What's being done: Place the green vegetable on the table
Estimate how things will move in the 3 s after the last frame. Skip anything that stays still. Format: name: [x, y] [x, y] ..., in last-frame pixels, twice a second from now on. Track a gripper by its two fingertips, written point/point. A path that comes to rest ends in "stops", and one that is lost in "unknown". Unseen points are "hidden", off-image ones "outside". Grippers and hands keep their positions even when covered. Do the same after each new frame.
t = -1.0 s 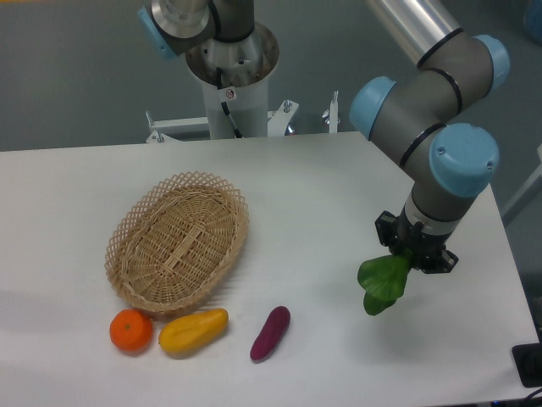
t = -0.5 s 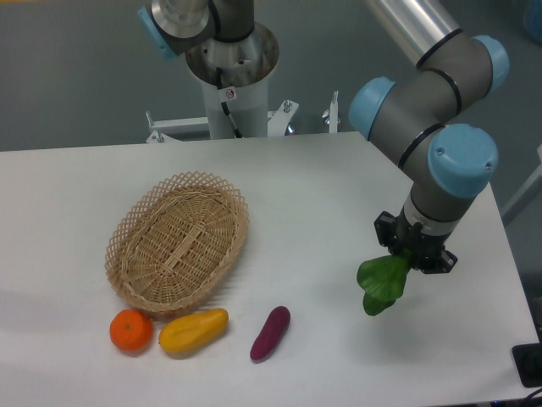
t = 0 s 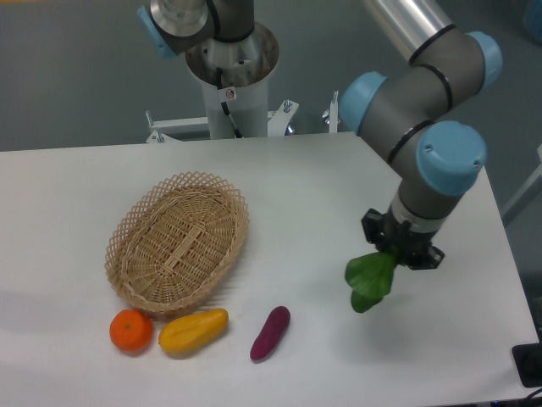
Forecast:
green leafy bok choy: [376, 274] [334, 276] [322, 297] [323, 313] [325, 328] [326, 333] [326, 333]
gripper: [399, 265]/[386, 257] [349, 263]/[338, 255] [340, 281]/[328, 276] [344, 299]/[320, 292] [358, 302]/[311, 287] [362, 297]/[315, 281] [383, 271]/[338, 246]

